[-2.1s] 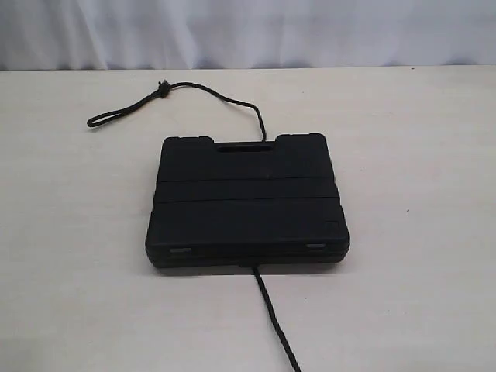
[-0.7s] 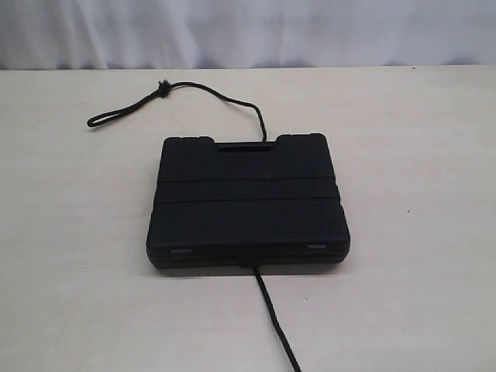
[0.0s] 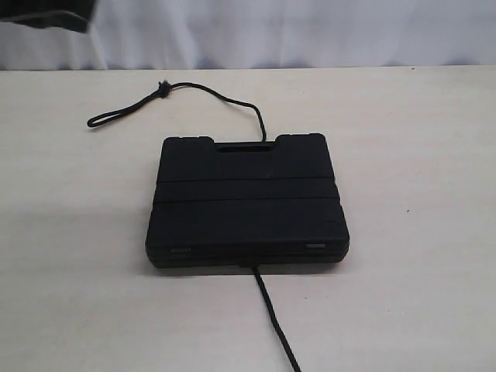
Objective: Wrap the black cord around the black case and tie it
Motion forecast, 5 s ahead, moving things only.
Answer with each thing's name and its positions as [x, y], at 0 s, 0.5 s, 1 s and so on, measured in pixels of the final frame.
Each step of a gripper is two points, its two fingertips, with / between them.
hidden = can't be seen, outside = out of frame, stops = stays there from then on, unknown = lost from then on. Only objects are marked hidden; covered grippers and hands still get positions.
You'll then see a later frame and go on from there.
black plastic case: [247, 201] [247, 201] [247, 201] [255, 204] [265, 200] [270, 180] [299, 170] [308, 170] [310, 170] [314, 168] [317, 167]
black cord with loop: [226, 172] [226, 172] [226, 172] [230, 172] [240, 171] [251, 167] [263, 162] [266, 161] [267, 161] [270, 162] [273, 162]
robot's left gripper: [85, 25]/[85, 25] [216, 97]/[238, 113] [235, 134]/[249, 155] [243, 150]/[249, 160] [238, 151]/[243, 156] [229, 126]/[238, 130] [261, 117]/[274, 115] [264, 116]/[277, 114] [270, 115]/[283, 112] [274, 115]/[287, 110] [273, 115]/[287, 110]
robot's right gripper: outside outside outside outside outside outside [428, 160]/[431, 156] [385, 201]/[387, 197] [295, 223]/[306, 212] [257, 240]/[309, 194] [263, 199]/[307, 170]

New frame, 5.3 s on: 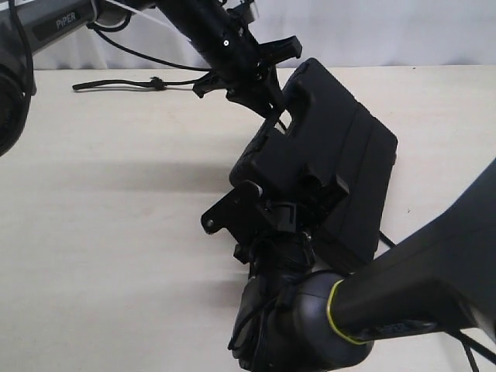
black plastic case: [319, 166] [318, 163] [316, 159] [315, 159] [315, 159] [315, 159] [314, 159] [310, 153] [291, 151] stops
black cord with loop: [274, 163] [274, 163] [273, 163] [273, 163] [273, 163] [274, 163] [274, 164] [274, 164] [272, 164] [273, 167] [274, 175]
robot's left gripper: [274, 114]/[287, 109] [255, 64]/[284, 52] [141, 50]/[172, 48] [161, 64]/[186, 53] [153, 69]/[177, 61] [164, 77]/[188, 74] [162, 96]/[185, 98] [178, 85]/[196, 84] [168, 62]/[198, 58] [173, 93]/[199, 88] [194, 131]/[213, 126]
robot's right gripper: [267, 198]/[306, 170] [262, 194]/[304, 166] [265, 179]/[315, 158] [265, 179]/[314, 158] [265, 180]/[314, 158] [265, 180]/[314, 158] [265, 180]/[313, 158] [270, 165]/[321, 148] [255, 179]/[304, 161] [255, 179]/[304, 161] [261, 173]/[309, 157]

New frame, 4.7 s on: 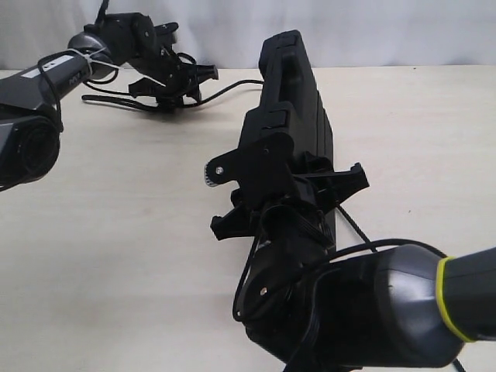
black plastic case: [291, 151] [295, 150] [298, 150] [298, 151] [298, 151] [298, 151] [302, 151] [314, 154] [326, 158] stops
black cord with loop: [274, 168] [274, 180] [272, 181] [272, 181] [271, 180] [270, 180] [278, 181] [290, 173] [295, 163] stops
robot's left gripper: [185, 109]/[204, 105] [198, 131]/[218, 128] [165, 79]/[188, 85] [174, 111]/[180, 128] [167, 128]/[171, 145] [176, 129]/[182, 146] [169, 152]/[175, 156] [184, 77]/[192, 71] [198, 64]/[203, 54] [174, 85]/[179, 77] [171, 75]/[175, 66]
robot's right gripper: [255, 178]/[304, 160] [262, 172]/[310, 156] [267, 173]/[315, 158] [269, 175]/[315, 159] [269, 175]/[315, 159] [269, 175]/[315, 159] [269, 175]/[315, 159] [296, 174]/[346, 159] [303, 185]/[351, 168] stops

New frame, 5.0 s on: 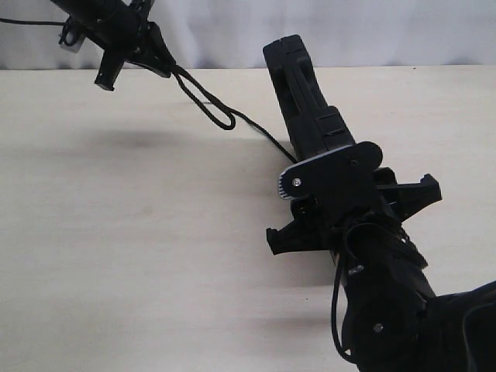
black plastic case: [326, 158] [322, 156] [310, 156] [304, 156] [300, 156] [276, 157] [275, 155] [265, 155] [255, 157] stops
black cord with loop: [296, 163] [302, 159] [312, 157] [315, 159] [314, 160] [312, 160] [312, 161] [310, 163] stops
robot's left gripper: [171, 75]/[175, 66] [193, 79]/[196, 70] [231, 89]/[232, 81] [243, 96]/[245, 88] [242, 97]/[244, 89] [239, 98]/[241, 90] [240, 98]/[241, 90] [239, 98]/[241, 90] [228, 104]/[230, 97] stops
robot's right gripper: [303, 185]/[352, 169] [296, 176]/[345, 161] [282, 170]/[330, 155] [275, 177]/[323, 161] [256, 181]/[325, 155] [239, 208]/[303, 176] [220, 180]/[288, 146] [204, 183]/[276, 157] [199, 177]/[273, 152] [304, 64]/[349, 89] [277, 115]/[306, 134]

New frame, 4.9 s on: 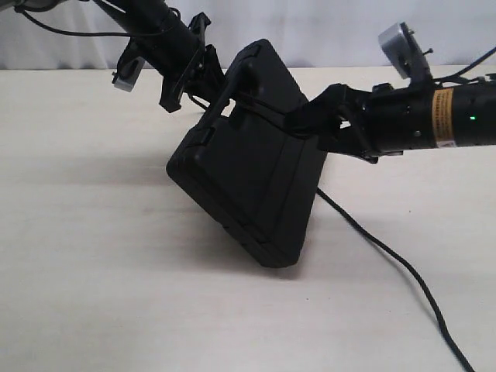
black plastic case: [253, 157] [253, 157] [253, 157] [253, 157] [258, 155] [253, 157] [228, 185] stops
black cord with loop: [309, 166] [309, 166] [309, 166] [309, 166] [310, 166] [309, 167] [305, 184] stops
robot's left gripper: [229, 105]/[231, 97] [229, 105]/[231, 97] [228, 105]/[230, 97] [227, 105]/[230, 97] [233, 118]/[243, 76] [234, 108]/[243, 62] [116, 48]/[171, 21] [231, 81]/[238, 123] [234, 97]/[228, 140] [226, 116]/[219, 157] [234, 143]/[232, 150]
robot's right gripper: [285, 120]/[316, 141] [283, 123]/[285, 125] [283, 123]/[285, 125] [283, 123]/[285, 124] [283, 122]/[285, 124] [283, 122]/[285, 123] [285, 121]/[287, 122] [290, 104]/[292, 105] [278, 110]/[281, 111] [279, 109]/[281, 110] [273, 107]/[288, 113]

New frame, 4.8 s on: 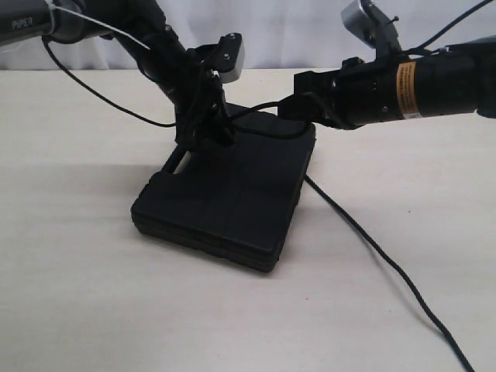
black cord with loop: [305, 183] [306, 182] [307, 181] [307, 181] [307, 179] [307, 173] [308, 168] [308, 164] [308, 164] [306, 167] [293, 175]
robot's left gripper: [234, 136]/[232, 146] [238, 142]/[237, 148] [240, 141]/[239, 147] [237, 140]/[236, 146] [237, 140]/[236, 146] [229, 130]/[229, 136] stops
robot's right gripper: [279, 109]/[281, 110] [357, 42]/[386, 60] outside [376, 235]/[397, 217] [390, 282]/[394, 280] [345, 166]/[352, 175] [351, 163]/[375, 192] [425, 158]/[448, 135] [466, 220]/[447, 185] [434, 202]/[416, 184] [339, 242]/[328, 220]

